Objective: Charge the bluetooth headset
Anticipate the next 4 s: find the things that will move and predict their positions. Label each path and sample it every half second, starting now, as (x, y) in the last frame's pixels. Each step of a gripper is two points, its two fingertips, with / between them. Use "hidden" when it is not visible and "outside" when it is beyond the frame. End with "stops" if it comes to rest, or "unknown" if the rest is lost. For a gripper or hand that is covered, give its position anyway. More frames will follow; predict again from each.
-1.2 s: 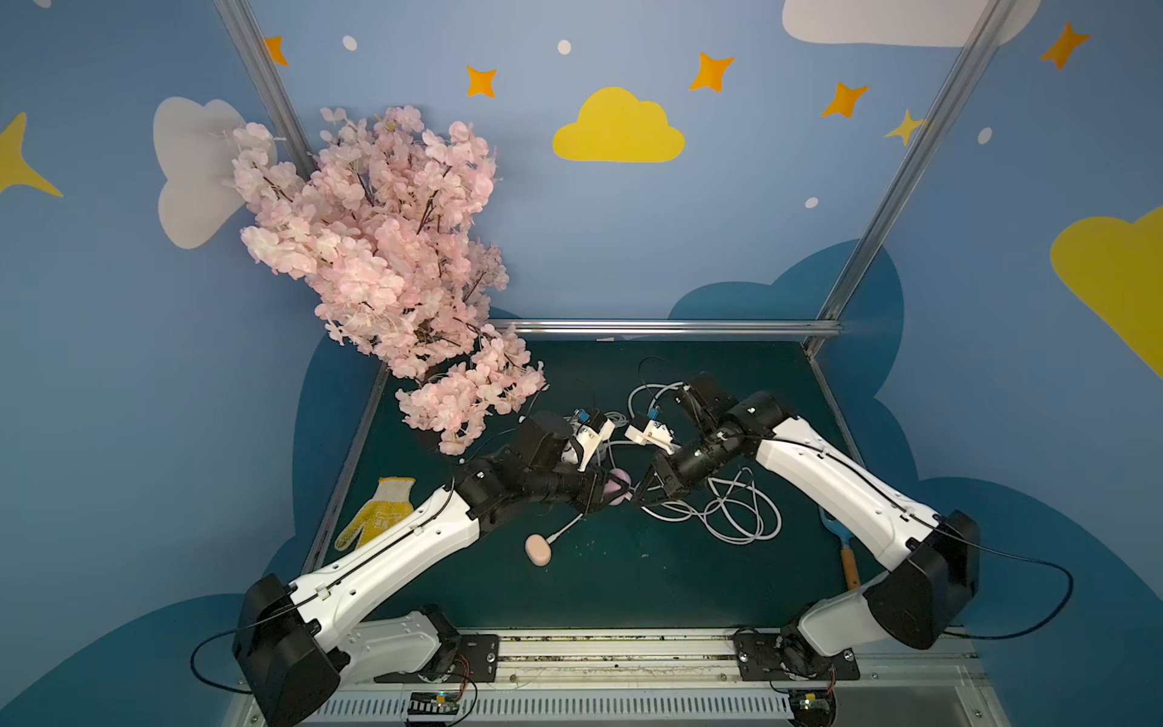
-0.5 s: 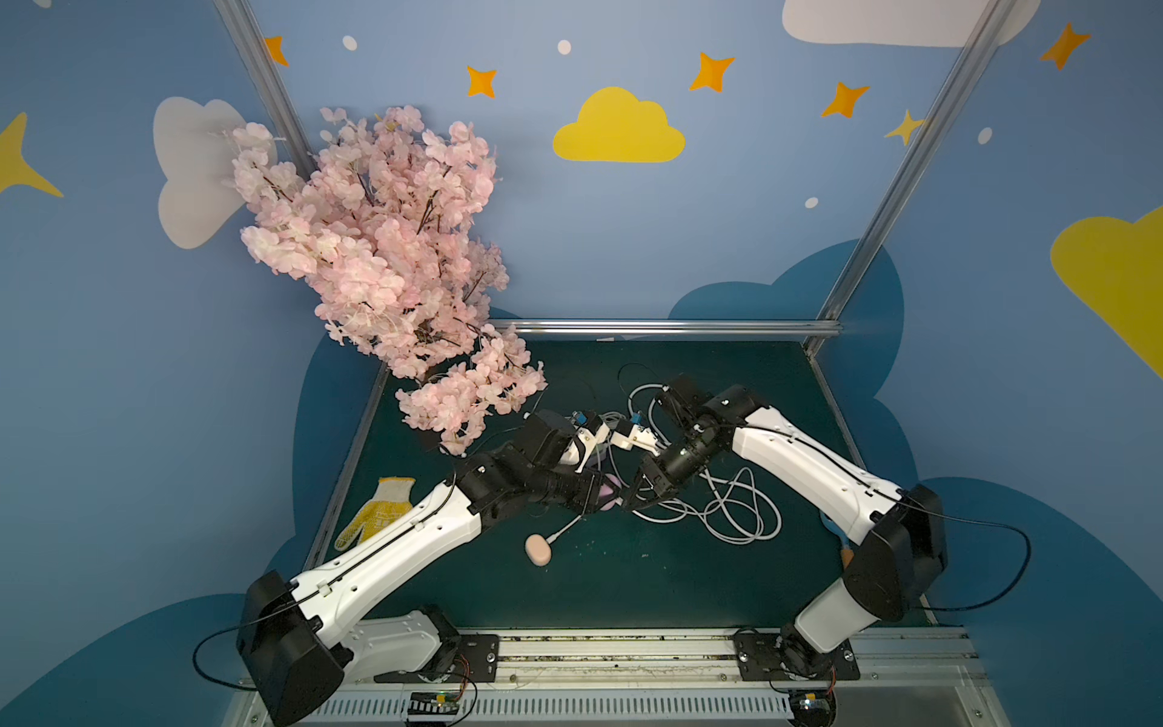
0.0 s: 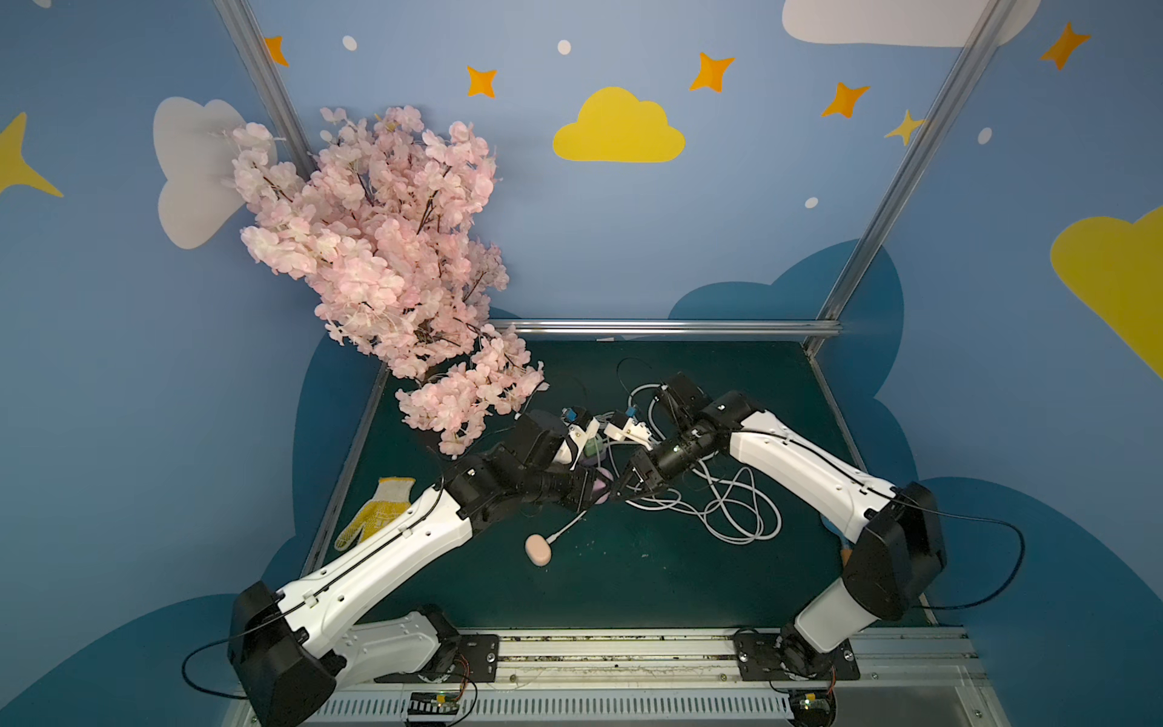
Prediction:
pink earbud case: (602, 482) hidden hidden (605, 525) stops
left gripper: (602, 496)/(607, 471) (611, 511)/(622, 491) (608, 523)/(620, 505) (605, 536)/(618, 520) (587, 496)/(594, 469) (465, 482)/(480, 482) (477, 477)/(486, 471) (490, 473)/(493, 460) (496, 471)/(496, 454)
right gripper: (611, 491)/(614, 496) (627, 476)/(632, 485) (669, 469)/(672, 483) (710, 462)/(712, 482) (714, 460)/(716, 478) (732, 480)/(732, 496) (736, 470)/(736, 487) (740, 461)/(740, 478) (741, 456)/(741, 473)

